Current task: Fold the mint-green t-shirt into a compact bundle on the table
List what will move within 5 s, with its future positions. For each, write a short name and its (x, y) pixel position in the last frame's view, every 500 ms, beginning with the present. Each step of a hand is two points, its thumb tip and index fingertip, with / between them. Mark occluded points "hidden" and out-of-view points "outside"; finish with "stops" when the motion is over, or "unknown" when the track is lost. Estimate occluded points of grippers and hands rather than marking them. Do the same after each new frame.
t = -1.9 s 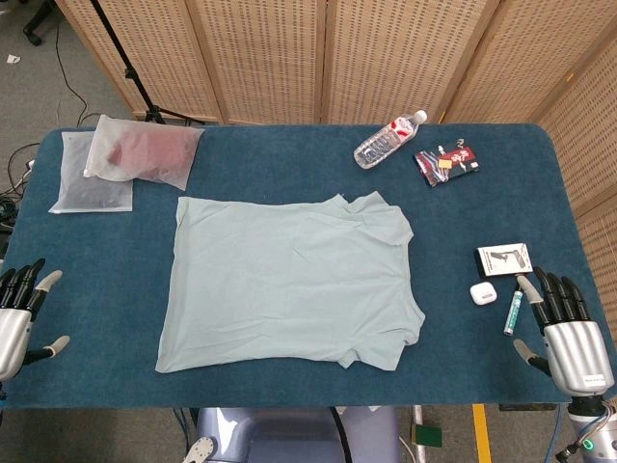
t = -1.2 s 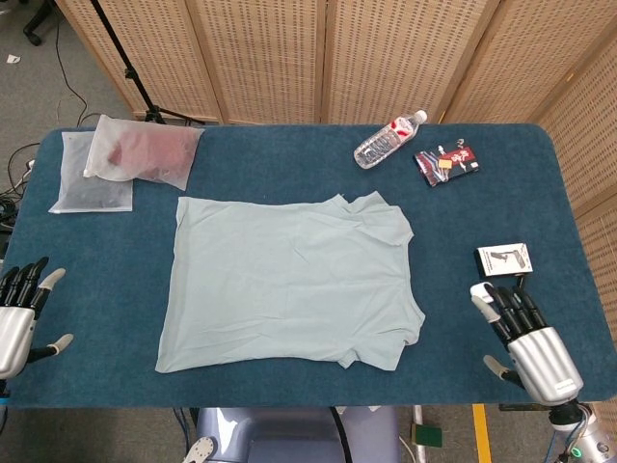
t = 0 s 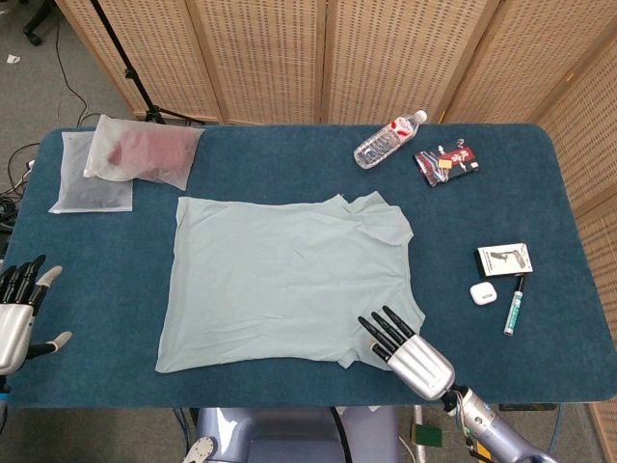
left robot hand: (70, 334)/(61, 268) (71, 334)/(63, 268) (83, 340)/(81, 276) (121, 360)/(134, 300) (157, 374)/(173, 320) (164, 376)/(178, 336) (166, 376)/(178, 339) (165, 375)/(176, 341) (162, 374)/(174, 340) (160, 365)/(170, 347) (159, 362)/(165, 358)
right robot hand: (405, 371)/(372, 345) (395, 367)/(369, 339) (391, 363)/(372, 341) (385, 358)/(373, 349) (387, 356)/(374, 346) (389, 353)/(378, 343) stops

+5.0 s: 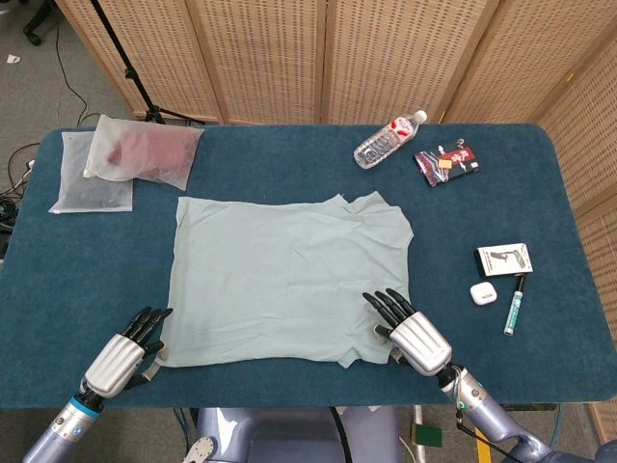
mint-green t-shirt: (287, 281) (288, 289) (287, 334) (289, 359) (288, 352) (291, 328) (292, 319) (292, 313) (293, 310) stops
left robot hand: (159, 362)/(165, 358) (161, 378)/(166, 374) (142, 423)/(149, 418) (131, 442)/(138, 438) (138, 413)/(145, 408) (155, 351)/(162, 344) (169, 310)/(174, 303) (177, 285)/(181, 278) (176, 275)/(179, 268) (178, 271)/(188, 244) (174, 273)/(182, 230)
right robot hand: (392, 351)/(382, 341) (391, 373)/(379, 364) (403, 427)/(390, 419) (414, 457)/(401, 450) (409, 423)/(398, 413) (398, 356)/(389, 345) (392, 310)/(383, 301) (386, 283)/(377, 274) (389, 274)/(381, 266) (389, 271)/(380, 265) (393, 267)/(386, 260)

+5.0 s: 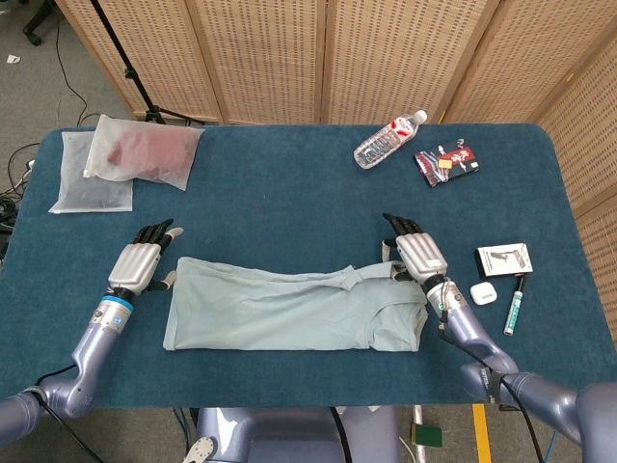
left robot hand: (174, 273)/(182, 230) (166, 270)/(174, 228) (157, 269)/(164, 227) (148, 273)/(155, 230) (150, 275)/(159, 232) (173, 275)/(183, 238) (188, 274)/(196, 247) (190, 273)/(196, 253) (188, 274)/(191, 260) (186, 273)/(188, 264) (176, 267)/(178, 260)
right robot hand: (393, 267)/(386, 260) (399, 274)/(388, 227) (411, 283)/(397, 226) (463, 308)/(456, 243) (496, 327)/(498, 258) (497, 331)/(505, 262) stops

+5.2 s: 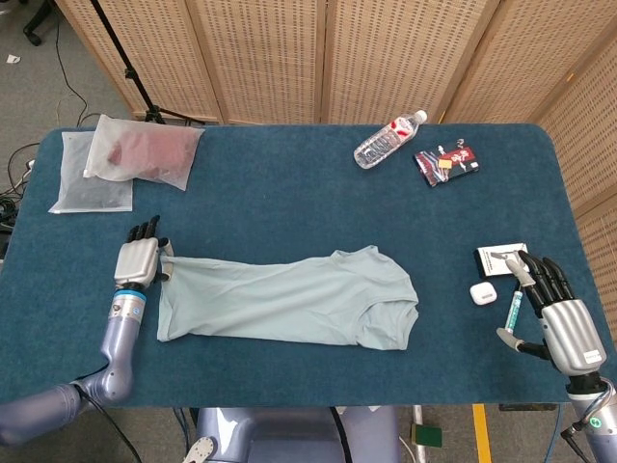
mint-green t-shirt: (291, 299) (226, 281) (179, 269) (175, 267) (188, 267) (207, 266) (219, 266) (222, 266) stops
left robot hand: (170, 264)/(172, 257) (104, 244)/(105, 237) (58, 232)/(58, 224) (72, 229)/(73, 220) (114, 229)/(117, 218) (166, 228)/(169, 216) (202, 230)/(206, 218) (230, 234)/(234, 224) (252, 240)/(255, 231) (266, 246)/(270, 228) (275, 252)/(279, 202)

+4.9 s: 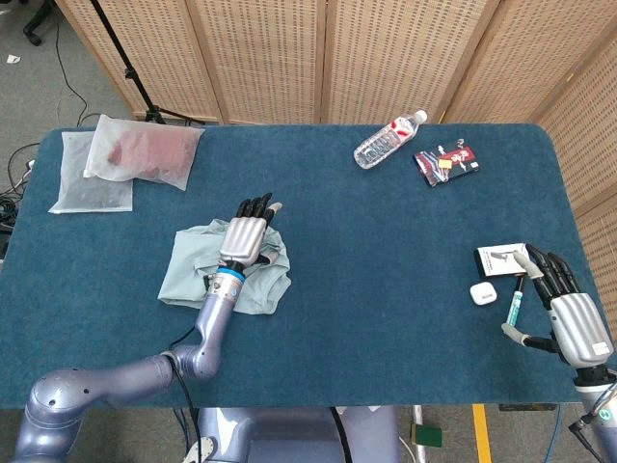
left robot hand: (276, 253)/(281, 205) (270, 249)/(271, 193) (198, 263)/(203, 209) (195, 277)/(200, 237) (202, 278)/(208, 249) (203, 274)/(208, 255) (202, 271)/(205, 255) (205, 269)/(209, 255) (217, 275)/(224, 263) (234, 291)/(243, 286) (251, 304)/(260, 299)
right robot hand: (503, 325)/(515, 253) (501, 328)/(512, 257) (497, 331)/(505, 261) stops

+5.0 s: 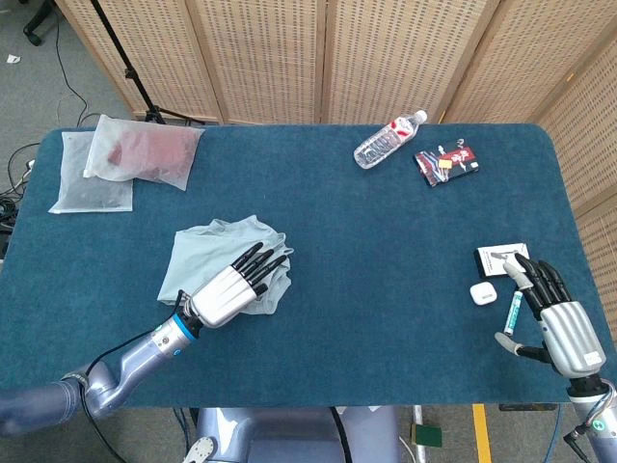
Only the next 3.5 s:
left robot hand: (251, 304)/(260, 299) (262, 315)/(272, 311) (269, 321)/(283, 318) (269, 318)/(314, 302) (256, 288)/(294, 250) (255, 282)/(279, 231) (267, 281)/(288, 231) (269, 281)/(289, 228)

